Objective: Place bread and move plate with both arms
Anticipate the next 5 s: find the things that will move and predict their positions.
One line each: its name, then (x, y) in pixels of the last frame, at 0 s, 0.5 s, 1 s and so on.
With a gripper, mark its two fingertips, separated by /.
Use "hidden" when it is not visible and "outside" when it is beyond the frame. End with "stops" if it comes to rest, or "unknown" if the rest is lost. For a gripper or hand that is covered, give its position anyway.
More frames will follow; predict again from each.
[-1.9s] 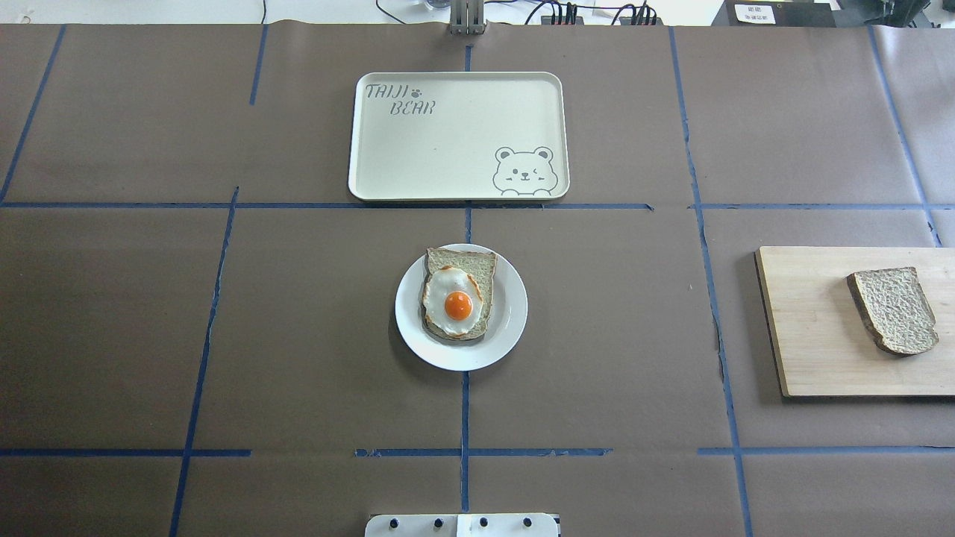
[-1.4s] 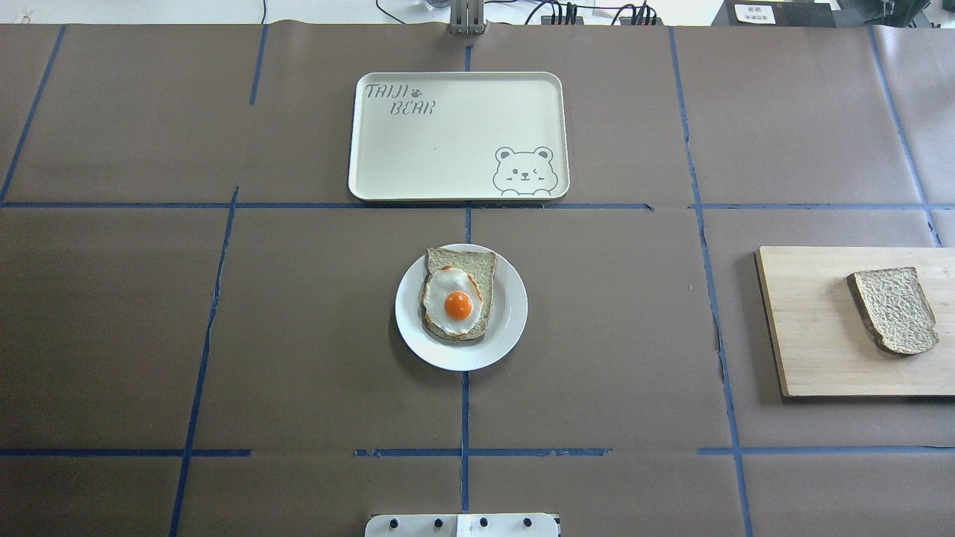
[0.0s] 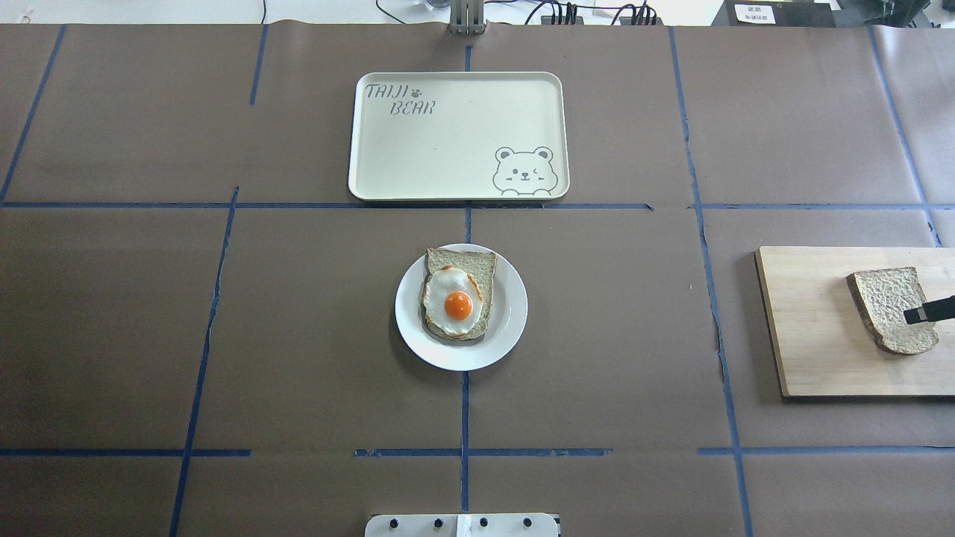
plain bread slice: (894, 310) (891, 311) (889, 311) (886, 312) (883, 312) (861, 294) (815, 251) (666, 210) (500, 248) (451, 279) (447, 290)
right gripper: (906, 316)/(934, 324) (910, 317)/(932, 323) (914, 318)/(930, 323) (917, 319)/(928, 322) (917, 318)/(924, 321) (900, 295)/(904, 300) (855, 250)/(859, 255) (705, 209)/(709, 214) (528, 252)/(532, 256) (474, 286)/(478, 291) (472, 298)/(477, 302)

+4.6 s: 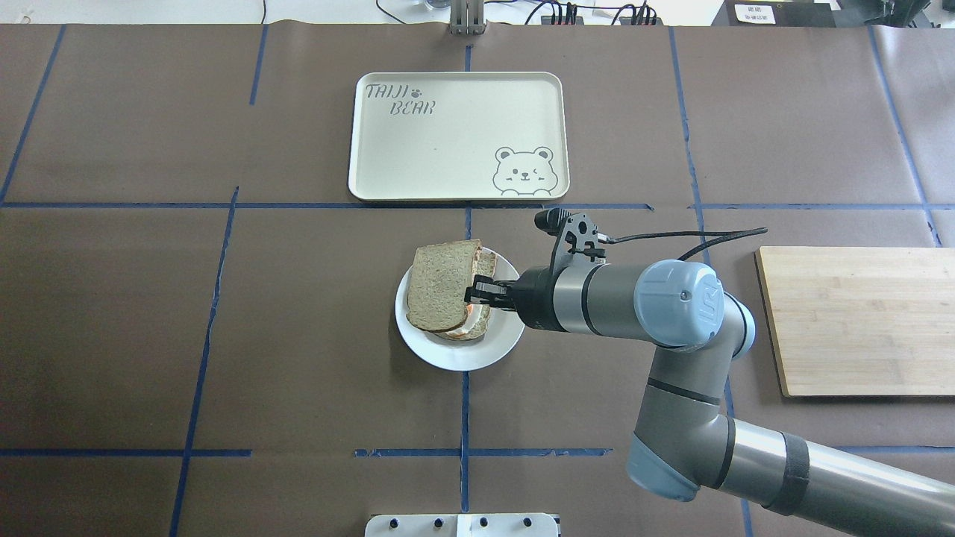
plain bread slice: (443, 285) (449, 292) (454, 299) stops
left gripper: outside outside outside outside outside outside (28, 212)/(2, 218) (122, 223)/(86, 231) (236, 235)/(197, 248) (354, 260)/(318, 281) (412, 280)/(380, 305)
right gripper: (466, 292)/(470, 297) (475, 300)/(479, 305) (479, 312)/(487, 317) (482, 295)/(497, 303) (520, 241)/(534, 255) (629, 177)/(632, 197) (800, 175)/(800, 195) outside outside outside outside

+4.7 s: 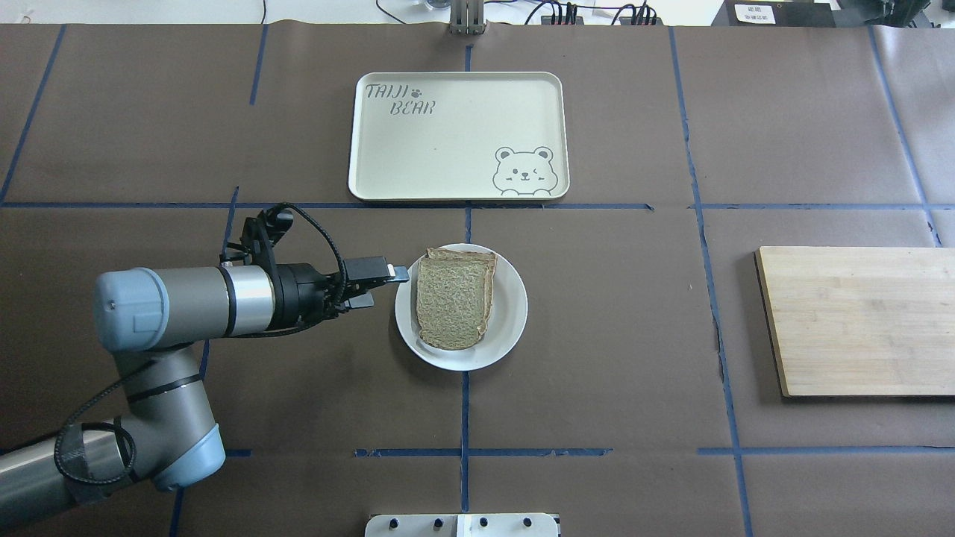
plain bread slice: (452, 304) (452, 304) (452, 304) (452, 304) (453, 304) (454, 304) (455, 303) (457, 298) (461, 286) (456, 256) (443, 197)
round white plate: (461, 307) (461, 307) (461, 307) (462, 307) (463, 307) (464, 307) (465, 306) (468, 304) (470, 294) (466, 265) (454, 206)
bread slice with fried egg: (458, 295) (458, 295) (458, 295) (459, 295) (459, 295) (460, 295) (461, 294) (462, 291) (464, 282) (458, 253) (445, 196)
left gripper: (407, 274)/(373, 300) (415, 285)/(386, 309) (419, 294)/(394, 315) (417, 297)/(398, 314) (414, 301)/(403, 311) (416, 303)/(408, 310) (418, 303)/(411, 309) (420, 303)/(413, 310) (422, 294)/(415, 301) (418, 269)/(411, 275) (410, 218)/(405, 224)

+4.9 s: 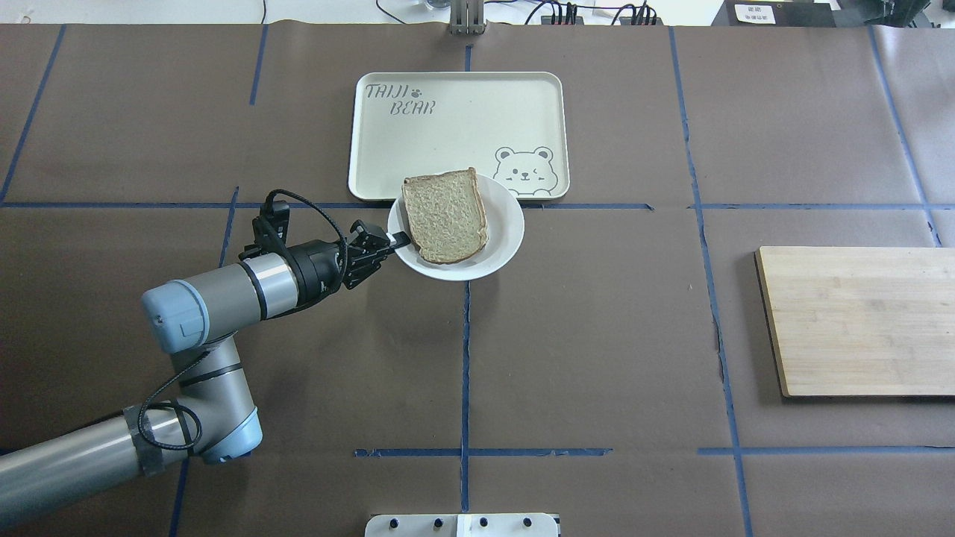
plain bread slice: (445, 218) (441, 145) (448, 120) (452, 123) (456, 127) stops
round white plate: (455, 227) (453, 153) (458, 125) (459, 128) stops
bread slice with fried egg: (446, 216) (443, 145) (448, 119) stops
left gripper: (409, 237)/(404, 243) (414, 170)/(409, 176) (424, 143)/(419, 148) (422, 130)/(412, 153) (420, 118)/(405, 157) (397, 109)/(369, 154) (342, 116)/(322, 149) (284, 127)/(281, 148) (233, 140)/(227, 161) outside outside

